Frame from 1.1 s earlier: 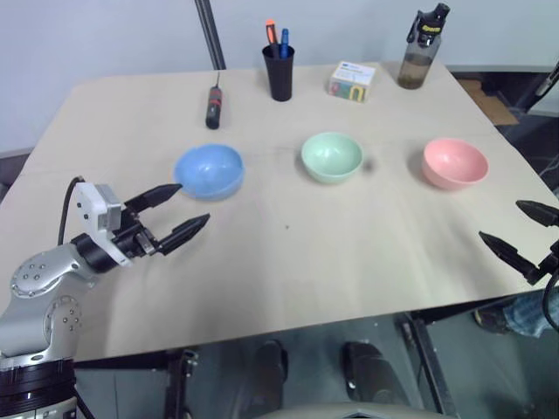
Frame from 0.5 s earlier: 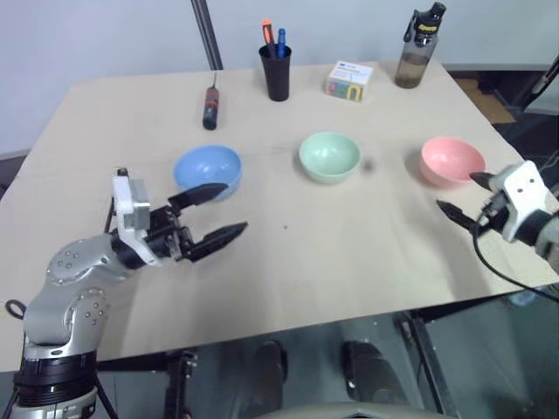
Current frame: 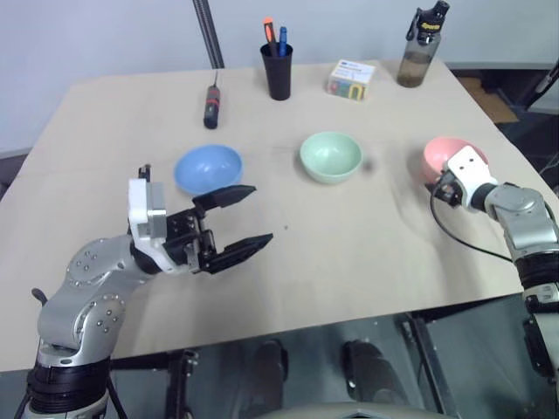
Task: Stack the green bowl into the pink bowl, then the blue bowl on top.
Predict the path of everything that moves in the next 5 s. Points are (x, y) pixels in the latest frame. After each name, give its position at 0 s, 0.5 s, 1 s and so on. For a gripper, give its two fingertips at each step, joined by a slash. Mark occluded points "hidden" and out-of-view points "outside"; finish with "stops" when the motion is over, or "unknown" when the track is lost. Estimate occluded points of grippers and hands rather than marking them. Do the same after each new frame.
pink bowl: (454, 163) (383, 174) (312, 210) (310, 213) (310, 215) (307, 215) (304, 215) (307, 215) (307, 215) (313, 216) (314, 216)
green bowl: (331, 157) (328, 157) (321, 152) (321, 152) (321, 152) (326, 148) (332, 143) (319, 134) (307, 204) (317, 209) (317, 210)
blue bowl: (207, 171) (207, 171) (207, 171) (207, 171) (207, 171) (203, 173) (197, 175) (202, 173) (202, 173) (215, 171) (232, 168)
left gripper: (257, 188)/(273, 235) (253, 196)/(270, 238) (249, 193)/(267, 234) (242, 191)/(263, 229) (234, 188)/(259, 222) (227, 195)/(253, 229) (218, 203)/(245, 235) (213, 196)/(242, 227) (211, 191)/(241, 218) (224, 188)/(249, 212) (241, 185)/(260, 204)
right gripper: (444, 169)/(425, 184) (379, 191)/(365, 200) (308, 221)/(302, 246) (330, 182)/(320, 220) (356, 141)/(345, 180) (343, 149)/(336, 176) (333, 161)/(328, 172) (323, 162)/(318, 173) (304, 196)/(309, 242) (326, 187)/(321, 231) (353, 175)/(338, 218)

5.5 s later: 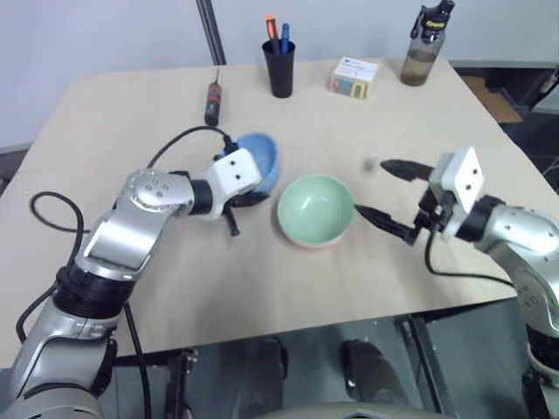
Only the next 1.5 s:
blue bowl: (249, 166) (283, 177) (303, 195) (314, 206)
left gripper: (259, 182)/(271, 196) (269, 180)/(283, 201) (271, 178)/(283, 207) (255, 192)/(266, 224)
right gripper: (380, 163)/(354, 206) (409, 185)/(384, 230) (430, 193)/(404, 240) (439, 196)/(414, 244)

